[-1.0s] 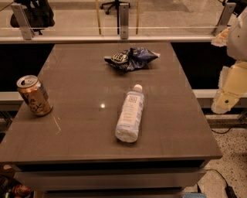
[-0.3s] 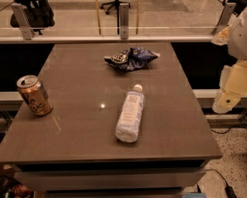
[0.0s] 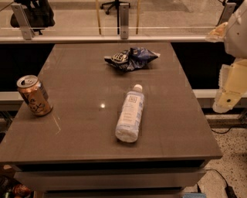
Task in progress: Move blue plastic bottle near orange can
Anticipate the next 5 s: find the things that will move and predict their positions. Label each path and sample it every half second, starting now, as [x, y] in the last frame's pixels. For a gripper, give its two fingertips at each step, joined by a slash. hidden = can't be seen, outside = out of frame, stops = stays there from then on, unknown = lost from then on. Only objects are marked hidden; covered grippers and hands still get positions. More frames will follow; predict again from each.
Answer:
clear plastic bottle with blue label: [130, 114] [130, 114] [130, 114] [130, 114] [130, 114] [130, 114] [130, 114] [130, 114] [130, 113] [131, 112] [122, 111]
robot gripper: [206, 39]/[219, 110] [177, 37]/[206, 108] [147, 47]/[188, 113] [121, 60]/[172, 121] [103, 75]/[159, 127] [99, 84]/[154, 128] [104, 89]/[152, 127] [112, 94]/[148, 124] [121, 100]/[142, 119] [124, 101]/[143, 119] [115, 101]/[134, 117]

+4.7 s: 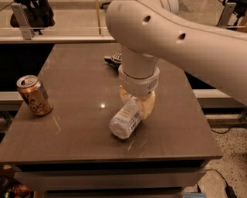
clear plastic bottle with blue label: [132, 111] [117, 111] [102, 110] [90, 108] [83, 102] [76, 96] [68, 95] [60, 97] [58, 100] stops
robot gripper: [125, 101]/[143, 118] [110, 100]/[130, 116] [96, 100]/[116, 115] [84, 97]/[105, 111] [78, 92]/[98, 105] [71, 87]/[91, 98] [63, 87]/[82, 96] [55, 89]/[74, 98] [53, 92]/[72, 101] [52, 93]/[70, 103] [52, 93]/[71, 103]

